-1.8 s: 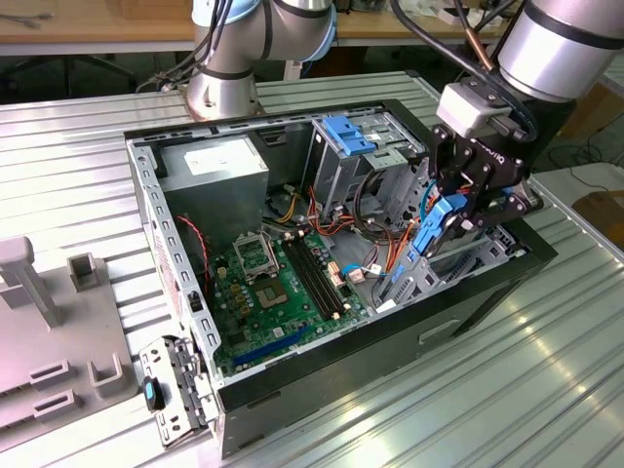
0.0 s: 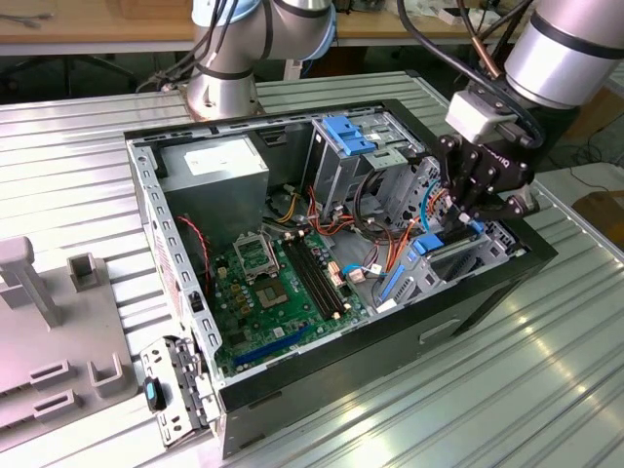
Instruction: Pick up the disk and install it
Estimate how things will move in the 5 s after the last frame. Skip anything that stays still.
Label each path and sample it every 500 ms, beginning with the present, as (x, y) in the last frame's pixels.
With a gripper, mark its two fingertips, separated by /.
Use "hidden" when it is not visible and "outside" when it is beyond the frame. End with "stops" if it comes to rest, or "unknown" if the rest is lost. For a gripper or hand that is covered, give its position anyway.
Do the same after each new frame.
gripper: (450, 218)/(457, 226) (463, 219)/(463, 219) stops

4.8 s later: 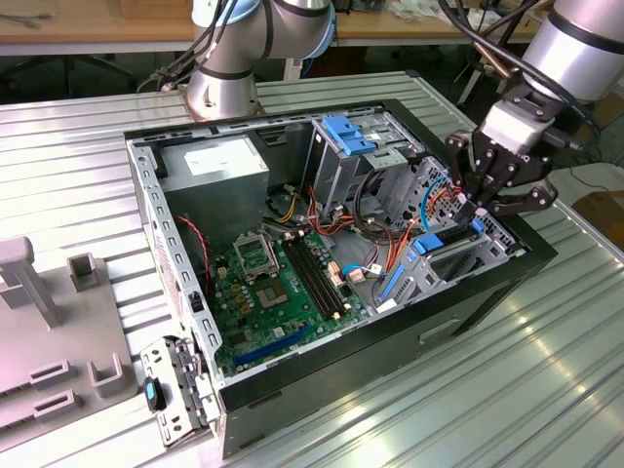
gripper: (466, 215)/(466, 216) (466, 215)/(466, 215) (466, 215)/(466, 215) (472, 212)/(472, 213) (479, 210)/(479, 210) (482, 209)/(483, 209) (485, 208)/(486, 208) (490, 206)/(491, 206) (496, 204)/(496, 204) (496, 204)/(497, 204) (499, 193)/(500, 193)

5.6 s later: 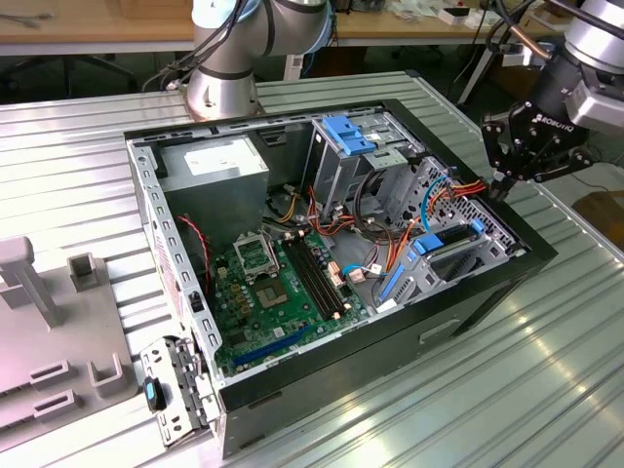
gripper: (497, 189)/(498, 189) (497, 185)/(498, 185) (494, 180)/(495, 180) (489, 176)/(490, 176) (488, 176)/(488, 176) (487, 176)/(487, 176) (486, 172)/(486, 172) (481, 171)/(490, 172) (479, 172)/(492, 172) (480, 174)/(493, 173) (480, 178)/(492, 178)

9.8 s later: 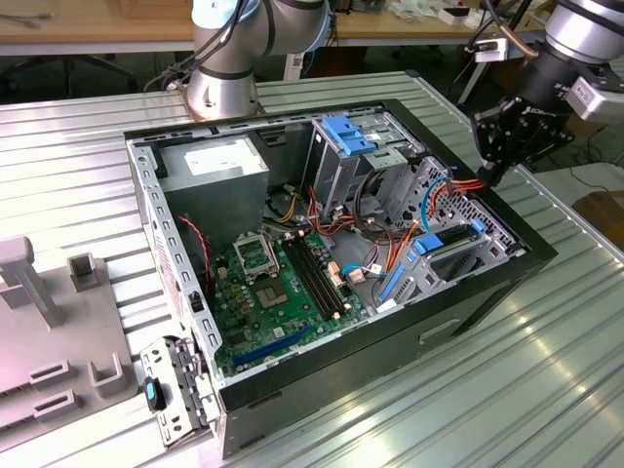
gripper: (485, 176)/(489, 176) (485, 176)/(489, 177) (485, 176)/(489, 177) (484, 176)/(489, 177) (484, 177)/(488, 178) (475, 179)/(480, 181) stops

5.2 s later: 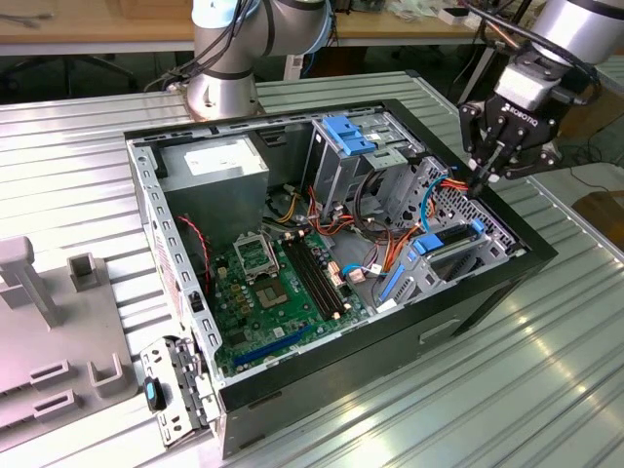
red and orange power cable: (435, 196) (434, 197) (433, 198) (433, 198) (432, 199) (432, 200) (433, 202) (433, 203) (432, 205) stops
gripper: (475, 182)/(479, 185) (475, 182)/(479, 185) (472, 183)/(476, 186) (463, 186)/(467, 189) (463, 187)/(467, 190) (463, 189)/(467, 193) (464, 191)/(468, 195) (467, 194)/(471, 198) (472, 199)/(476, 203) (473, 202)/(477, 205) (466, 209)/(469, 213)

